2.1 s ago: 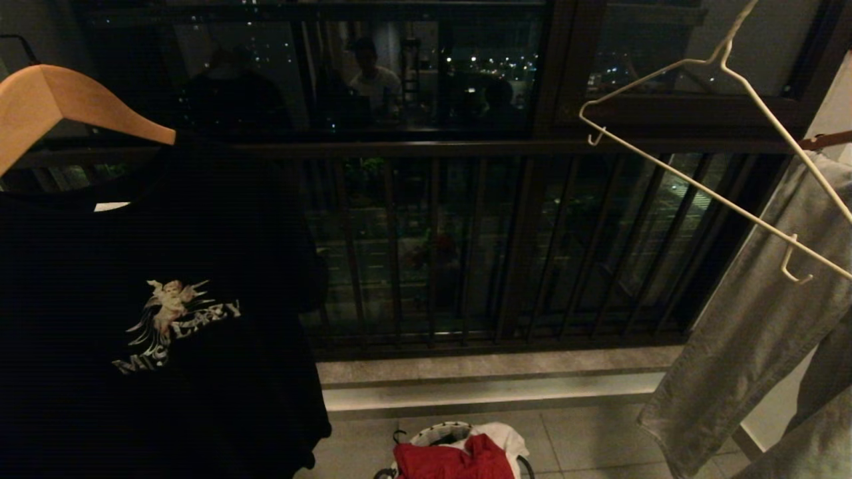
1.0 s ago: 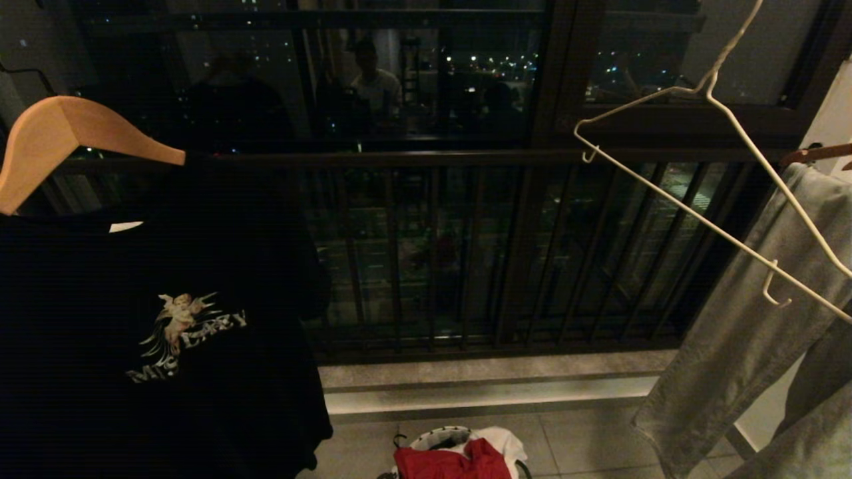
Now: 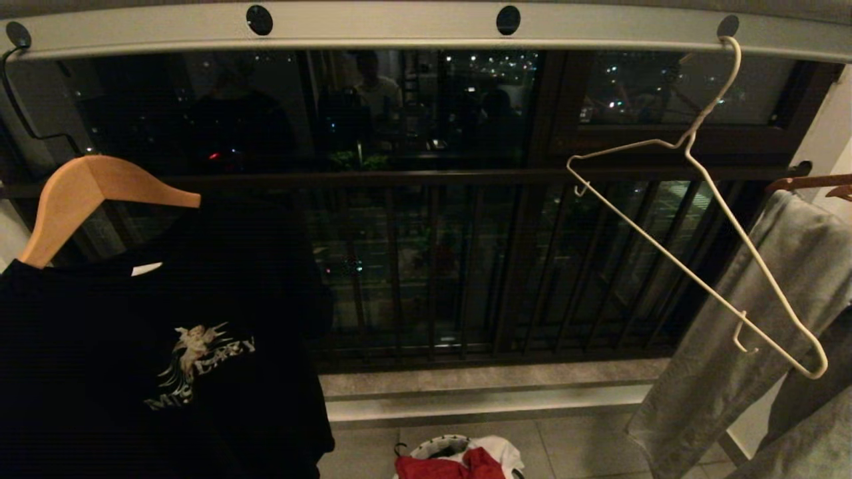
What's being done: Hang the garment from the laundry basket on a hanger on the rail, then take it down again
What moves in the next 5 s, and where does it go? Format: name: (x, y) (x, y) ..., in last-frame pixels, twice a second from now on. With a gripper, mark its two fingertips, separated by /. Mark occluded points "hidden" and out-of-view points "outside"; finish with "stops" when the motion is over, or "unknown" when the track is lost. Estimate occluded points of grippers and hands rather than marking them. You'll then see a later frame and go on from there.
robot's right gripper: outside outside outside outside outside outside outside outside outside outside (810, 268)/(850, 245)

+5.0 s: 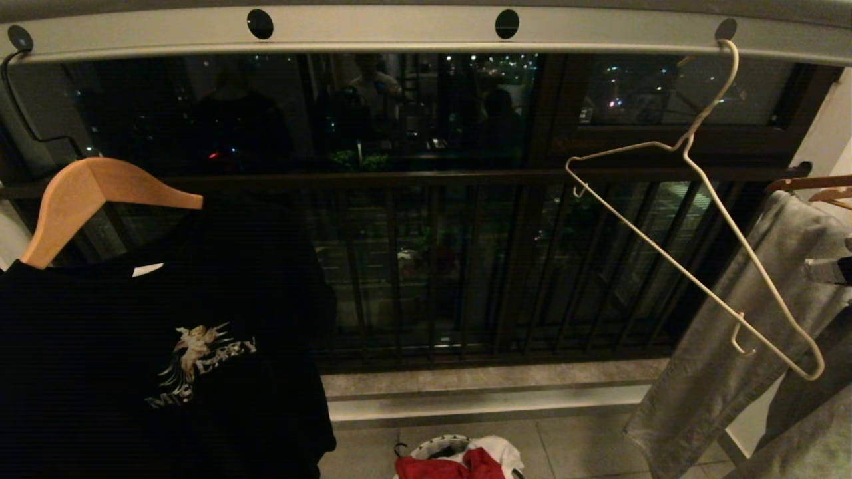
robot's right gripper: (810, 268)/(850, 245) (752, 269)/(815, 244) (693, 279)/(774, 261) (669, 280)/(754, 267) (655, 278)/(742, 271) (648, 284)/(734, 278) (646, 287)/(730, 282) (639, 289)/(723, 283) (637, 291)/(720, 282) (656, 294)/(699, 288) (671, 294)/(683, 293)

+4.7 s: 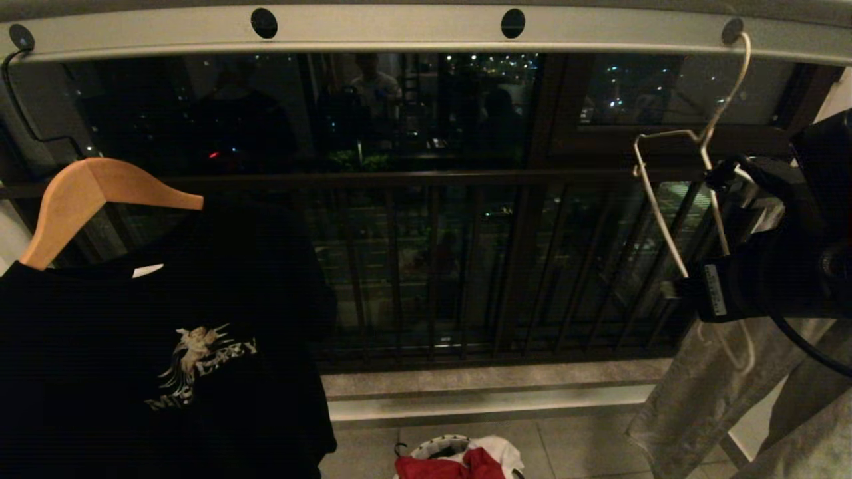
white wire hanger: (700, 205) (704, 206) (708, 209) (714, 212) (715, 215) (717, 214) (716, 210) (730, 203) (745, 196) (760, 207) (770, 236)
robot's right gripper: (671, 295)/(683, 293) (672, 294)/(684, 293) (675, 295)/(687, 293) (685, 298)/(697, 296) (698, 302)/(709, 299) (705, 304)/(715, 299) (702, 298)/(713, 294) (702, 296)/(713, 292) (706, 285)/(717, 280) (728, 301)/(738, 295) (760, 357)/(766, 347)

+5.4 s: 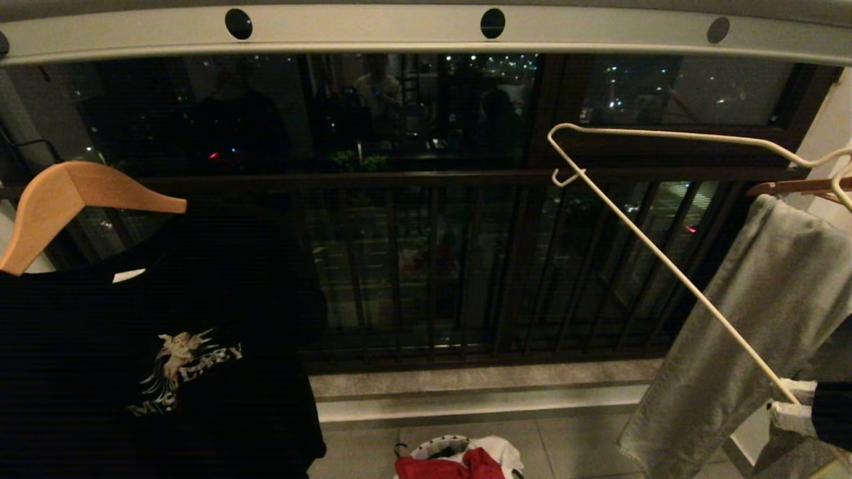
white wire hanger: (772, 271) (724, 324) (667, 330) (645, 345) (624, 361) (604, 373) (605, 354) (606, 338) (610, 329) stops
robot's right gripper: (778, 410)/(780, 396) outside/(756, 473) outside/(701, 465) (668, 478)/(665, 460) outside/(664, 477) outside outside/(658, 470) (652, 466)/(651, 451) (649, 447)/(649, 432) stops

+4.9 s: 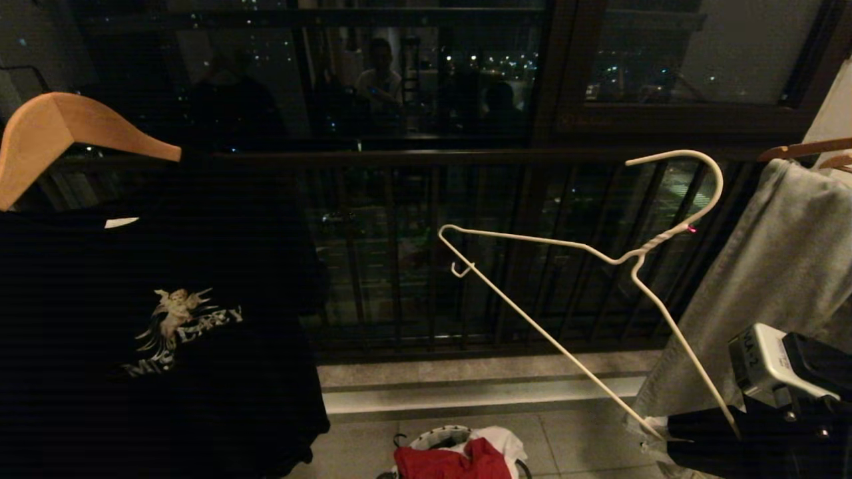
white wire hanger: (610, 326) (604, 334) (603, 339) (602, 341) (601, 344) (601, 344) (601, 344) (602, 343) (606, 345) (605, 336) (604, 324)
robot's right gripper: (649, 448)/(648, 433) (648, 455)/(647, 440) (649, 460)/(648, 445) (648, 462)/(647, 447) (649, 465)/(648, 450) (649, 465)/(648, 450) (650, 466)/(649, 450) (650, 465)/(649, 450) (655, 465)/(654, 451) (643, 449)/(642, 436) (642, 438)/(642, 424)

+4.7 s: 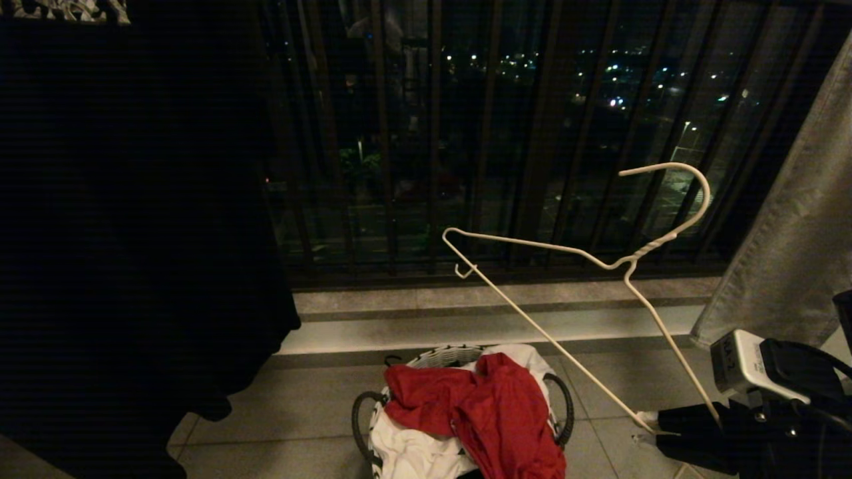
white wire hanger: (602, 327) (606, 322) (610, 316) (614, 308) (620, 296) (627, 283) (630, 277) (628, 277) (629, 273) (635, 264) (641, 254)
robot's left gripper: outside outside outside outside (41, 442)/(44, 444) (226, 350)/(229, 351) (347, 332)/(349, 333) (364, 349)/(366, 350) (368, 355)/(369, 356) (379, 352)/(381, 354) (385, 347)/(386, 348)
robot's right gripper: (640, 440)/(640, 427) (643, 434)/(644, 421) (645, 424)/(646, 412) (644, 424)/(645, 411) (643, 412)/(644, 400) (643, 382)/(645, 371) (643, 370)/(646, 360) (638, 373)/(641, 363) (641, 364)/(644, 354) (642, 355)/(645, 346) (647, 346)/(651, 337)

